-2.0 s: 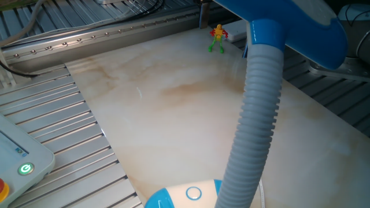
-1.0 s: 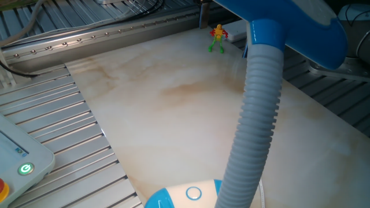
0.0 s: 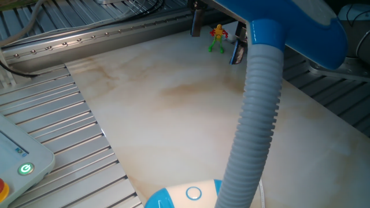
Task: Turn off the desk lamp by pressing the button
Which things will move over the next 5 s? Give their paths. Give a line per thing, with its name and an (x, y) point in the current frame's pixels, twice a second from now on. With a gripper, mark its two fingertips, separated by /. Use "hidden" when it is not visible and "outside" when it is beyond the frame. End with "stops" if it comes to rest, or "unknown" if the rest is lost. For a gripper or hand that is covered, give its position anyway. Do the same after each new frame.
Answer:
gripper: (221, 52)/(204, 41) (218, 51)/(198, 41) (215, 50)/(192, 40) (215, 49)/(192, 39) (223, 48)/(200, 40) (226, 48)/(205, 40) (226, 49)/(205, 42) (224, 52)/(203, 45) (232, 50)/(211, 44) (244, 51)/(221, 46) (238, 50)/(215, 45)

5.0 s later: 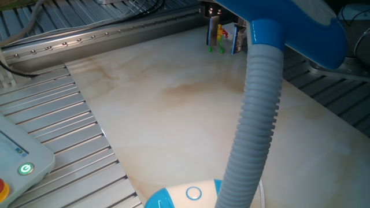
gripper: (234, 50)/(211, 44) (223, 48)/(201, 40) (220, 47)/(199, 39) (217, 54)/(196, 46) (208, 73)/(188, 64) (205, 92)/(185, 82) (201, 104)/(181, 94) (202, 111)/(180, 102) (200, 122)/(178, 113) (194, 128)/(173, 118) (194, 130)/(173, 120)

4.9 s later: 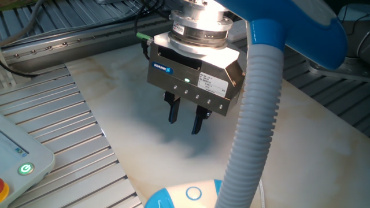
gripper: (193, 130)/(172, 120) (199, 131)/(178, 122) (199, 132)/(178, 123) (199, 133)/(177, 124) (196, 143)/(175, 133) (191, 154)/(169, 144) (186, 164)/(164, 153) (188, 173)/(165, 162) (186, 179)/(165, 167) (192, 184)/(170, 173) (192, 187)/(169, 175)

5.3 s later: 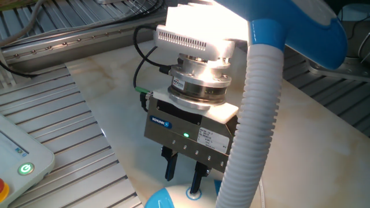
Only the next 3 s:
gripper: (191, 188)/(169, 177) (191, 192)/(168, 181) (188, 181)/(166, 171) (192, 150)/(169, 140) (200, 128)/(182, 116) (205, 119)/(190, 106) (206, 115)/(193, 102)

